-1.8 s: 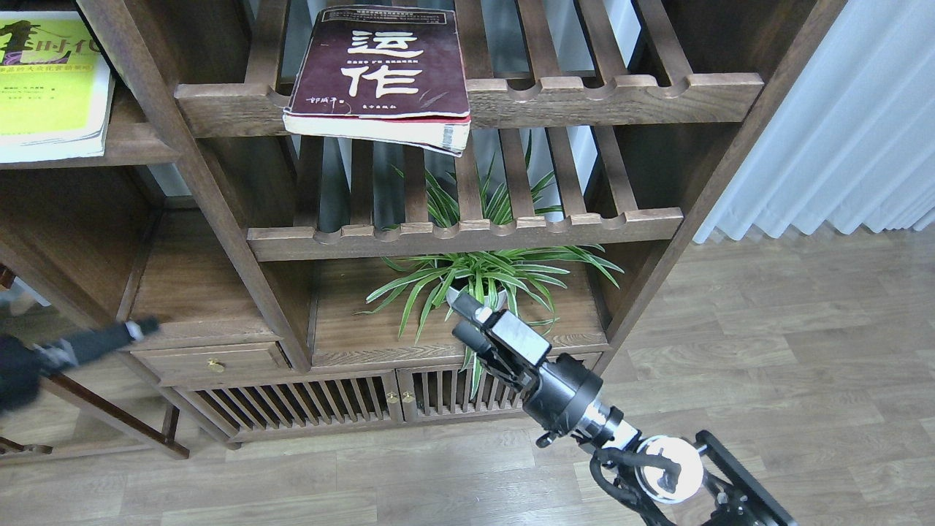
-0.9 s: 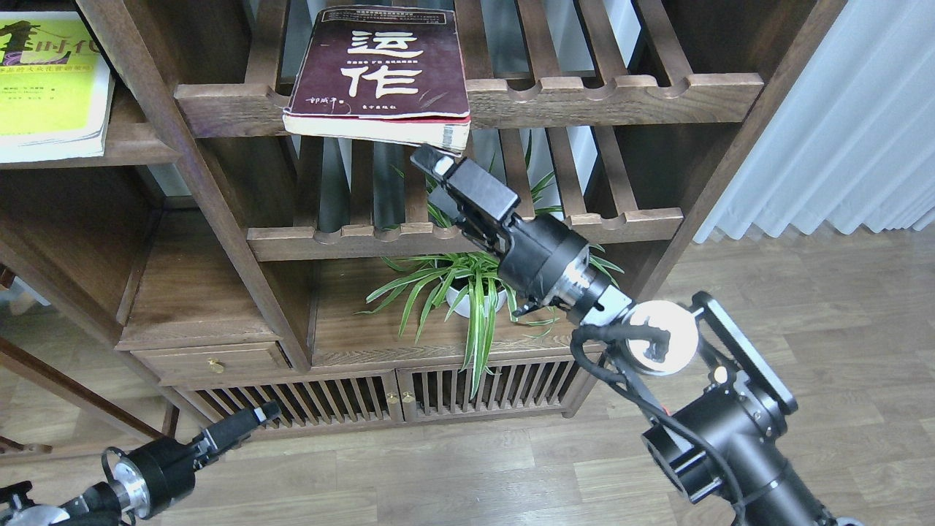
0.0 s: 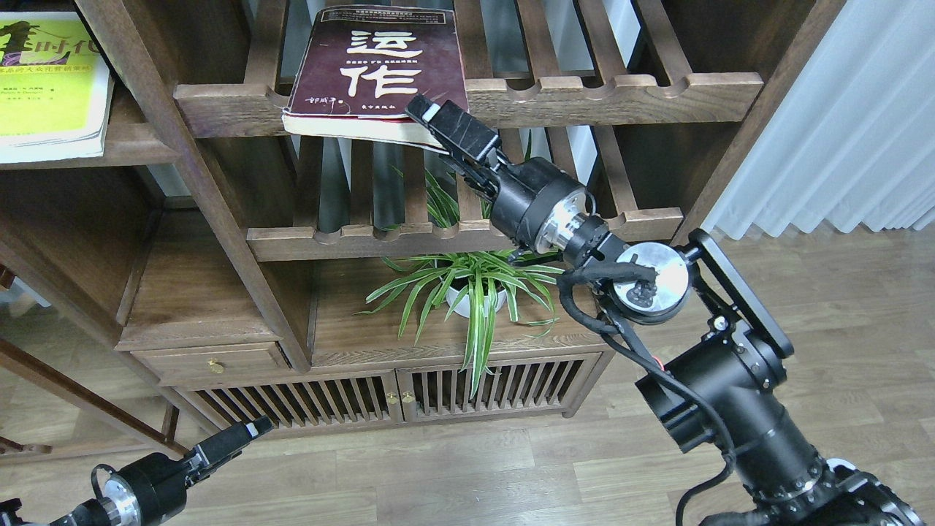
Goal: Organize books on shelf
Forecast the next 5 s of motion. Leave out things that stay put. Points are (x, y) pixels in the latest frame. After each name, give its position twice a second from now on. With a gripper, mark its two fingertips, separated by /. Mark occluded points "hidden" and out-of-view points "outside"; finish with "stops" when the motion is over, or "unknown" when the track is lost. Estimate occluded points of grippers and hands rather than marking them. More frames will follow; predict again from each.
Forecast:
maroon book with white Chinese title: (380, 76) (380, 76) (377, 76) (366, 72) (363, 70) (364, 73) (362, 71) (351, 63) (351, 81) (355, 137) (351, 178)
robot's left gripper: (249, 411)/(278, 467) (248, 410)/(277, 466) (235, 413)/(264, 469) (226, 417)/(256, 471) (223, 422)/(253, 476) (223, 425)/(253, 479) (219, 426)/(249, 480) (215, 427)/(245, 480) (212, 424)/(243, 477) (265, 343)/(306, 394) (249, 212)/(312, 261)
robot's right gripper: (464, 99)/(410, 162) (466, 68)/(414, 131) (456, 62)/(414, 116) (393, 106)/(374, 140) (426, 97)/(390, 163) (435, 89)/(398, 154) (436, 70)/(405, 126) (386, 66)/(385, 68) (395, 83)/(394, 85) (412, 215)/(411, 217) (407, 236)/(406, 238)

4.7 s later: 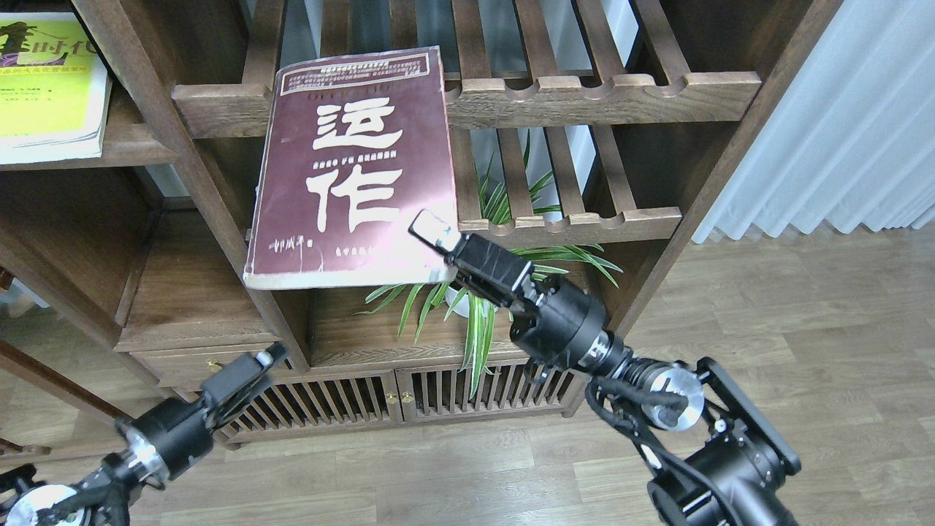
maroon book with white Chinese title: (352, 169) (351, 186) (355, 184) (380, 163) (375, 176) (345, 218) (177, 235) (88, 128) (22, 42) hidden hidden
robot's left gripper: (292, 286)/(342, 340) (212, 166)/(286, 213) (306, 184)/(365, 230) (374, 171)/(376, 173) (367, 200)/(368, 200) (309, 234)/(309, 234) (221, 269)/(221, 270) (77, 112)/(77, 112) outside outside outside
robot's right gripper: (408, 231)/(406, 233) (407, 242)/(406, 244) (409, 241)/(407, 244) (408, 241)/(406, 244) (424, 225)/(394, 269) (440, 263)/(403, 334) (447, 276)/(411, 344) (452, 278)/(416, 345) (455, 277)/(420, 342) (456, 280)/(421, 345) (453, 287)/(418, 352)

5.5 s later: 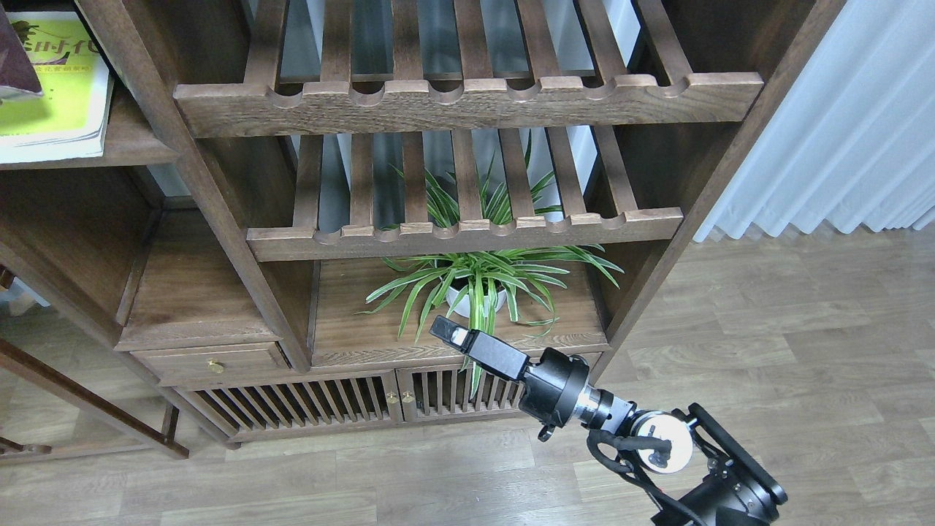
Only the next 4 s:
maroon book with white Chinese title: (7, 51) (16, 32) (35, 41) (55, 51) (72, 53) stops
robot's right gripper: (456, 295)/(421, 360) (455, 296)/(420, 361) (459, 293)/(424, 357) (459, 294)/(424, 359) (458, 302)/(423, 366) (459, 314)/(424, 379) (468, 333)/(432, 396) (471, 348)/(436, 409) unknown

